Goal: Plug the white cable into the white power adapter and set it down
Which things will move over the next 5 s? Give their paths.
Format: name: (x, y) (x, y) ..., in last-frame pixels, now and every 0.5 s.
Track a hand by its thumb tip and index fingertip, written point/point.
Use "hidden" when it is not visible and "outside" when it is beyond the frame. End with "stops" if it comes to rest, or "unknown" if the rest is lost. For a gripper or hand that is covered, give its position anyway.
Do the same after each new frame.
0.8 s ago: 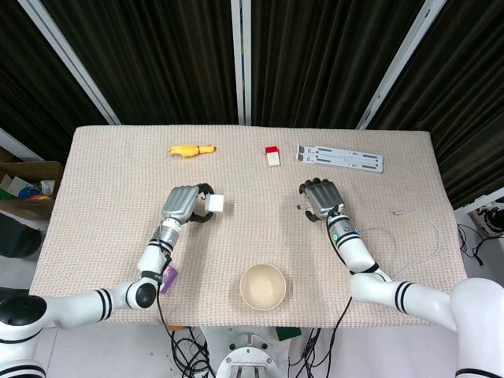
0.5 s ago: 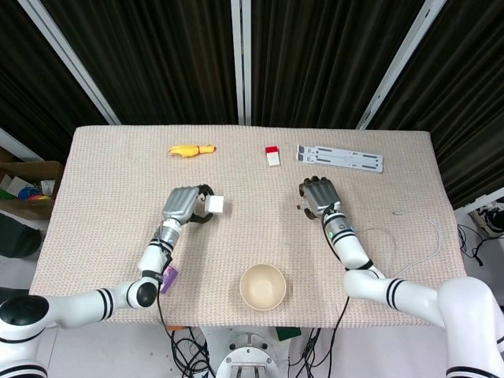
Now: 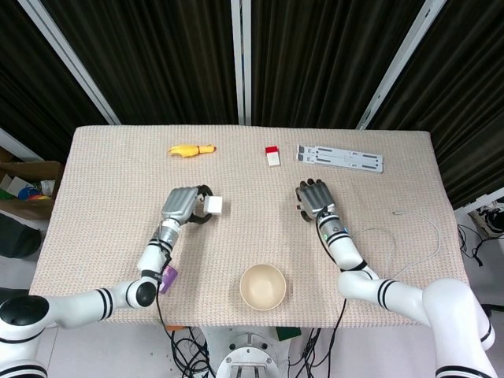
white power adapter: (213, 205) (212, 205) (211, 205) (211, 203) (211, 197) (217, 195) (226, 194) (232, 193) stops
white cable: (391, 237) (391, 237) (391, 237) (391, 237) (387, 237) (377, 238) (365, 239) (360, 239) stops
left robot hand: (210, 215)/(210, 195) (209, 215)/(209, 195) (209, 215)/(209, 195) (208, 213)/(208, 193) (208, 207)/(208, 187) (214, 205)/(215, 184) (223, 205)/(224, 184) (228, 203)/(229, 182) stops
right robot hand: (302, 210)/(299, 200) (303, 210)/(302, 202) (303, 210)/(302, 202) (301, 207)/(300, 200) (296, 203)/(296, 196) (284, 201)/(283, 193) (266, 200)/(265, 193) (256, 198)/(255, 191) (252, 198)/(251, 190) (249, 197)/(249, 189) (247, 198)/(246, 189)

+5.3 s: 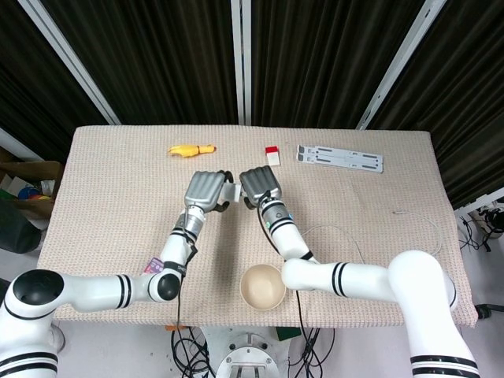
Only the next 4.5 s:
white power adapter: (231, 192) (232, 193) (231, 192) (231, 192) (231, 192) (233, 193) (233, 193) (231, 195) (225, 198) (220, 202)
left robot hand: (228, 202)/(232, 181) (228, 203)/(233, 182) (229, 202)/(233, 181) (229, 202)/(233, 181) (228, 202)/(233, 181) (229, 203)/(234, 181) (230, 203)/(235, 181) (227, 205)/(232, 183) (221, 209)/(225, 187) (200, 207)/(205, 177)
right robot hand: (246, 198)/(245, 190) (245, 199)/(245, 191) (248, 198)/(246, 189) (250, 198)/(247, 189) (250, 198)/(248, 190) (250, 199)/(247, 190) (251, 201)/(248, 190) (256, 213)/(244, 175) (274, 215)/(263, 167) (326, 214)/(323, 164)

